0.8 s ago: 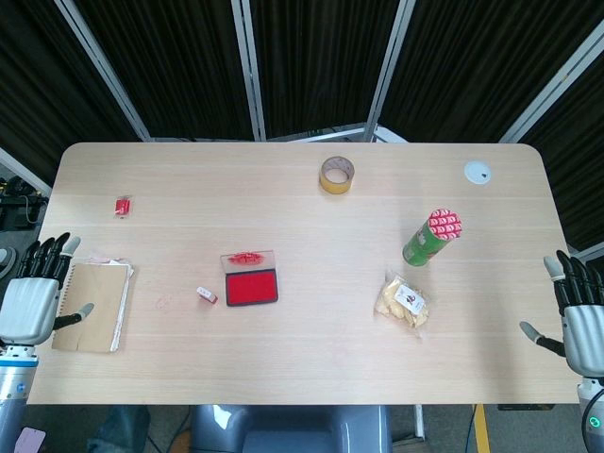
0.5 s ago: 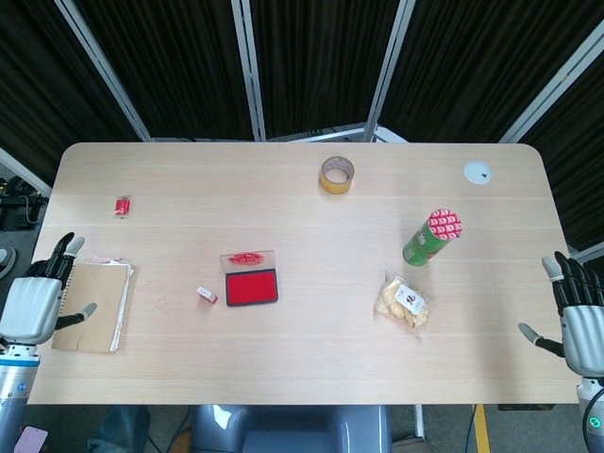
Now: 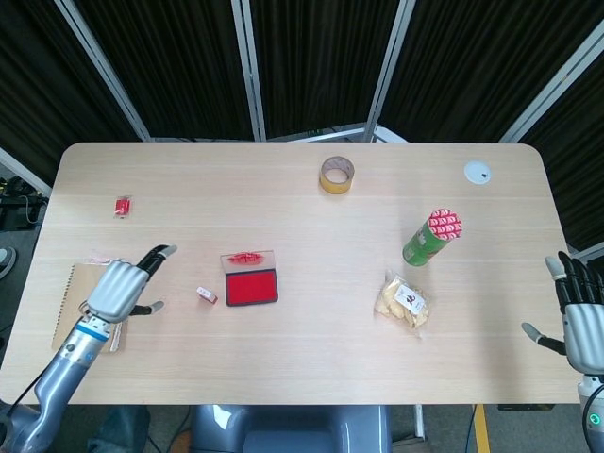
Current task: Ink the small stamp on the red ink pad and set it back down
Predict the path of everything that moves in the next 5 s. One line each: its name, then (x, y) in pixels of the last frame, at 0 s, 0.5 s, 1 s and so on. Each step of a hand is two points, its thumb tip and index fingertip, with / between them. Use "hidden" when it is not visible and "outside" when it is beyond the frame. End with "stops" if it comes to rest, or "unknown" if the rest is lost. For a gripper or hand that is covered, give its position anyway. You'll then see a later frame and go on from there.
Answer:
small red and white stamp: (207, 295) (207, 295) (207, 295) (207, 295) (209, 295) (211, 293) (226, 288) (239, 284) (243, 285) stops
left robot hand: (161, 303)/(176, 247) (183, 301)/(198, 273) (196, 299)/(210, 277) (202, 298)/(214, 282) (205, 298)/(213, 287) (207, 297)/(214, 287) (223, 293)/(229, 280) (237, 291)/(243, 276) (243, 292)/(248, 277) stops
right robot hand: (523, 325)/(548, 258) (526, 327)/(547, 261) (528, 329)/(550, 262) (528, 328)/(552, 262) (529, 328)/(553, 262) (530, 328)/(554, 261) (532, 327)/(557, 261) (534, 327)/(559, 260) stops

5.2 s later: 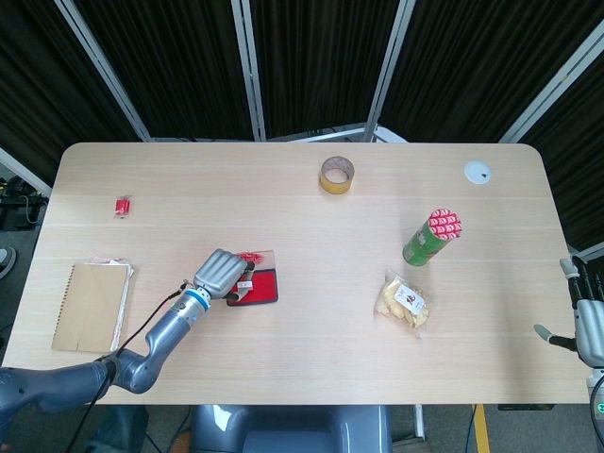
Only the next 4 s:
small red and white stamp: (244, 285) (243, 283) (223, 284) (213, 289) (211, 293) (210, 296) (208, 298) (202, 301) (201, 302)
left robot hand: (245, 291)/(249, 277) (243, 289)/(247, 276) (221, 290)/(225, 276) (210, 294)/(213, 280) (209, 298)/(211, 284) (205, 295)/(211, 282) (205, 296)/(213, 287) (194, 293)/(202, 284) (158, 287)/(161, 235)

